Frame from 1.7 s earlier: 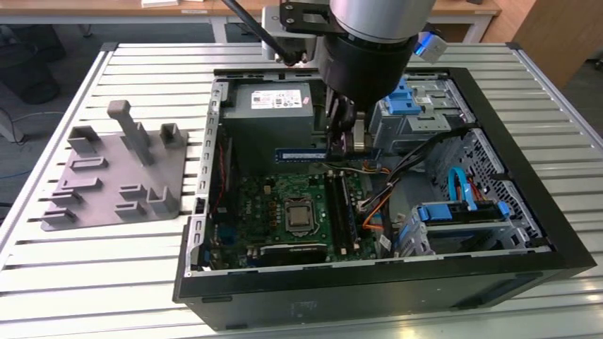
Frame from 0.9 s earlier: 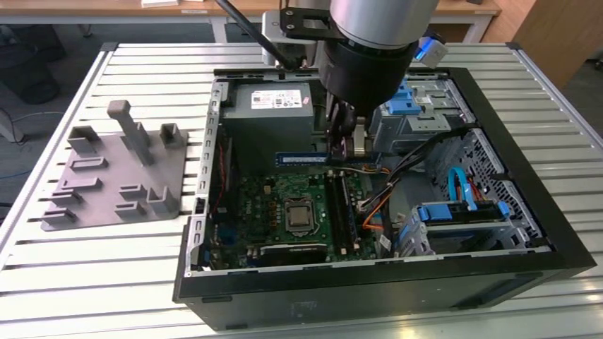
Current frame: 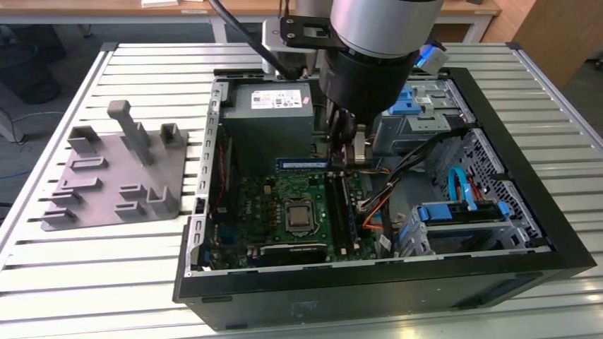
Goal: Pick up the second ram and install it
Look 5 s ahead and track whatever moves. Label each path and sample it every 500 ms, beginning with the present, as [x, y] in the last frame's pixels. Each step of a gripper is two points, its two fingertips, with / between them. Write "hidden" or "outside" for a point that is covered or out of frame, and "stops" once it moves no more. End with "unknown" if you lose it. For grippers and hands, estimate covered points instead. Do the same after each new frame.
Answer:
blue RAM stick: [329, 165] [329, 169] [329, 173] [330, 177] stops
gripper: [333, 167]/[333, 170] [333, 172]/[333, 175] [332, 176]/[333, 179] [333, 180]/[334, 183] stops

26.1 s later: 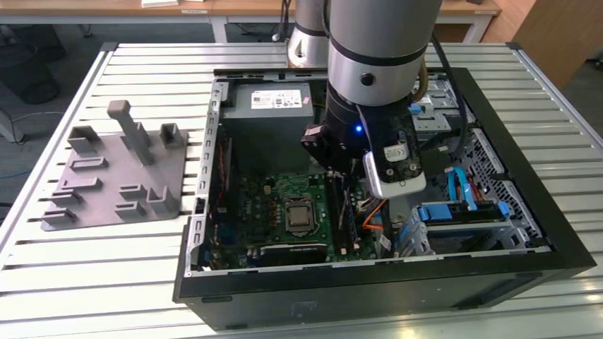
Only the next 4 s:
blue RAM stick: [349, 184] [349, 184] [348, 184] [348, 185] [347, 187] [346, 189] [346, 192] [346, 196] [346, 199]

